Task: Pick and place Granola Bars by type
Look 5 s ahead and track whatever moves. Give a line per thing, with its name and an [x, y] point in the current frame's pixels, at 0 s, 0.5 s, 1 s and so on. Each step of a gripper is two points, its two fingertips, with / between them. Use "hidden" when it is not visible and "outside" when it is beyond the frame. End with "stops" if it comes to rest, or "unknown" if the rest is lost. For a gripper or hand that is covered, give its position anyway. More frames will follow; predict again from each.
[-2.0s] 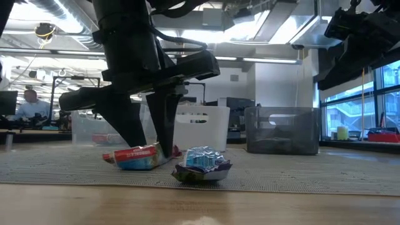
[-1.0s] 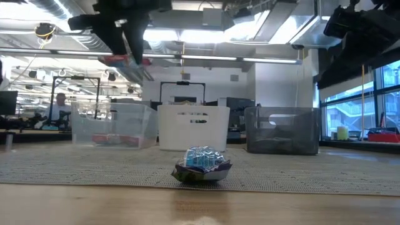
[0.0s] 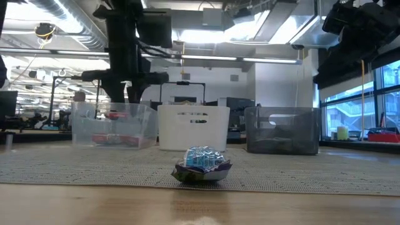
red and blue granola bar: [121, 116] [115, 132] [112, 138] stops
purple and blue foil granola bar: [202, 165] [202, 165] [202, 165] [202, 165] [202, 165] [202, 165] [208, 163] [206, 165] [206, 165] [208, 163] [213, 160]
robot's left gripper: [125, 112]/[134, 113] [126, 114]/[137, 114] [145, 82]/[155, 81] [155, 55]/[160, 49] [142, 21]/[133, 3] [135, 35]/[125, 18] stops
robot's right gripper: [317, 72]/[313, 83] [317, 72]/[313, 82] [296, 22]/[293, 43] [247, 23]/[260, 42] [179, 60]/[214, 81] [196, 127]/[242, 133] [167, 137]/[219, 148] [179, 161]/[229, 167] [177, 161]/[227, 168] [178, 161]/[221, 167] [189, 163]/[213, 166]

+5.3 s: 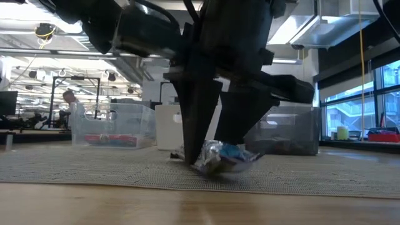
purple and blue foil granola bar: [216, 157] [206, 76] [202, 60] [193, 102] [193, 117] stops
robot's left gripper: [134, 37]/[125, 19] [134, 37]/[125, 19] [129, 34]/[118, 14] [129, 34]/[118, 14] [129, 34]/[118, 14] [128, 34]/[118, 14] [112, 12]/outside [100, 11]/outside [88, 13]/outside [89, 24]/[79, 7] [93, 51]/[86, 36]
robot's right gripper: [191, 159]/[213, 162] [186, 72]/[202, 80] [191, 59]/[200, 62] [185, 103]/[193, 104] [186, 120]/[195, 119] [184, 119]/[198, 119] [215, 49]/[227, 57] outside outside outside outside

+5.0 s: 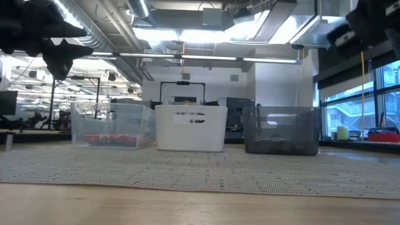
robot's left gripper: [93, 51]/[86, 36] [92, 51]/[85, 36] [89, 49]/[80, 33] [88, 48]/[78, 32] [89, 48]/[79, 33] [89, 50]/[80, 36] [93, 60]/[85, 50] [95, 61]/[90, 53] stops
robot's right gripper: outside outside outside/[321, 4] outside/[328, 6] [349, 10]/[326, 30] [339, 37]/[322, 51] [335, 55]/[318, 64] [333, 66]/[317, 75] stops

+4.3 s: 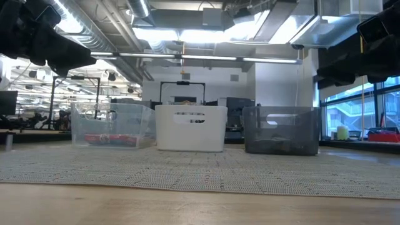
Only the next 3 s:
robot's right gripper: [333, 67]/[317, 74] [333, 67]/[317, 74] [334, 65]/[317, 72] [335, 41]/[319, 50] stops

